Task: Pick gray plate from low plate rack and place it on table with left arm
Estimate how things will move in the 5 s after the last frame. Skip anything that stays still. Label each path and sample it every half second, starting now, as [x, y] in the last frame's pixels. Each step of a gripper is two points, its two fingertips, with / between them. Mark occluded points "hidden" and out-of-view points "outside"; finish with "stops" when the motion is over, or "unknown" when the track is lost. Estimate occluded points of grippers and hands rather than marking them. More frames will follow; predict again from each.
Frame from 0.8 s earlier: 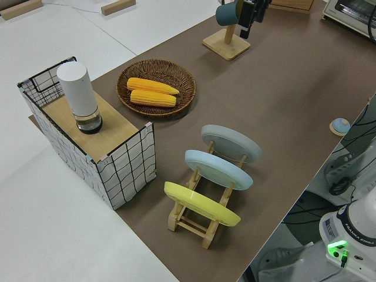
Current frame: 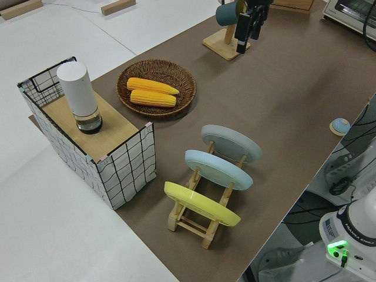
gray plate: [231, 144] [231, 144] [231, 144] [232, 143] [234, 138] [244, 114] [254, 90] [259, 94] [264, 99] [267, 105] [263, 112]
black robot gripper: [240, 52]/[254, 39] [231, 86]/[244, 77] [221, 119]/[234, 115] [222, 128]/[229, 123] [224, 132]/[225, 127] [235, 109]/[237, 104] [247, 85]/[248, 80] [253, 94]/[255, 90] [259, 101]/[260, 98] [261, 106]/[264, 100] [256, 107]/[264, 92]

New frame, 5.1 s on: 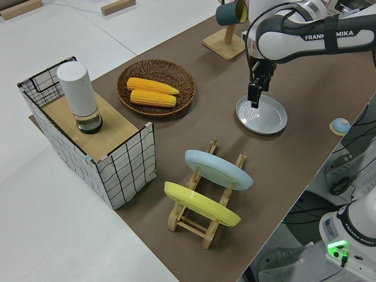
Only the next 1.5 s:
black robot gripper: [254, 107]/[264, 90] [251, 84]/[262, 68] [247, 62]/[260, 46] [244, 43]/[258, 29]

